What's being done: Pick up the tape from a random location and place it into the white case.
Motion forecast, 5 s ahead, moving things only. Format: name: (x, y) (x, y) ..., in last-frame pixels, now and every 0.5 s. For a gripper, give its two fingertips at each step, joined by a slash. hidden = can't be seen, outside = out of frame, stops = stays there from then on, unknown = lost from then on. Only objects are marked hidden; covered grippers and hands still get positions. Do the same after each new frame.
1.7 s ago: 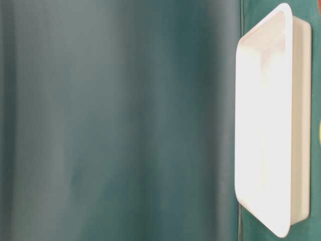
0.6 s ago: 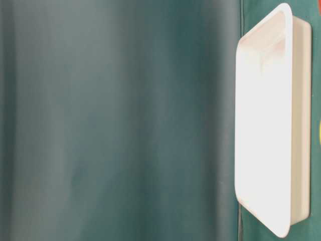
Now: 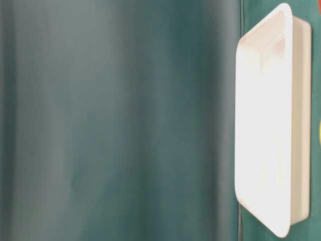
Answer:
left gripper: outside outside (71, 189)/(80, 190) (49, 80)/(72, 87) (61, 25)/(88, 29) (96, 0)/(119, 2) (162, 1)/(172, 15) (181, 4)/(176, 26) (184, 4)/(178, 27) (248, 2)/(237, 17) outside

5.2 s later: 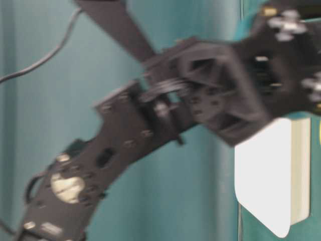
black tape roll: hidden hidden hidden hidden hidden hidden (279, 49) (217, 58) (137, 69) (57, 80) (61, 81)
left gripper: outside outside outside outside outside outside (298, 35)/(288, 40) (230, 47)/(221, 52) (142, 62)/(134, 68) (54, 77)/(48, 84) (57, 78)/(52, 84)

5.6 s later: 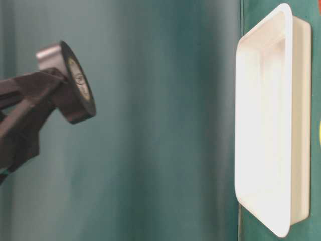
black tape roll: (67, 82) (103, 100) (114, 112) (115, 113) (116, 113) (118, 113) (157, 116) (231, 121) (260, 130) (265, 128) (272, 128)
left gripper: (64, 78)/(59, 84) (104, 90)/(102, 94) (115, 102)/(113, 105) (117, 102)/(114, 106) (118, 103)/(115, 106) (119, 103)/(117, 106) (160, 105)/(157, 109) (238, 111)/(234, 114) (270, 121)/(264, 122) (274, 117)/(265, 120) (260, 111)/(248, 118)

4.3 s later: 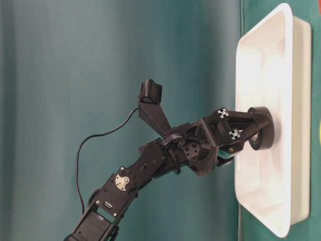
black tape roll: (261, 128) (272, 128) stops
left gripper: (271, 119)/(265, 121) (278, 113)/(266, 119) (231, 107)/(222, 118) (192, 102)/(184, 117) (184, 99)/(176, 108) (154, 113)/(149, 118) outside outside outside outside outside

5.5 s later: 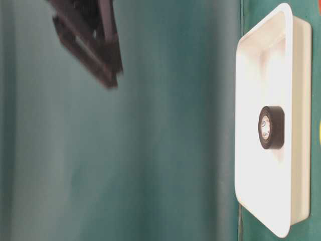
right gripper: (119, 73)/(113, 88) (127, 166)/(123, 172) (150, 240)/(147, 238) (220, 237)/(215, 235) (229, 238)/(221, 237) (238, 240)/(227, 239) outside outside outside outside outside

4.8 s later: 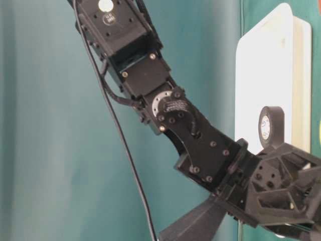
white tape roll: hidden hidden hidden hidden hidden (228, 238) (165, 233) (148, 231) (143, 229) (147, 207) (154, 137)
right gripper: outside outside outside outside outside (221, 240)/(217, 240) (157, 235)/(154, 232) (140, 232)/(137, 228) (136, 230)/(134, 226) (140, 208)/(137, 204) (145, 137)/(142, 134)

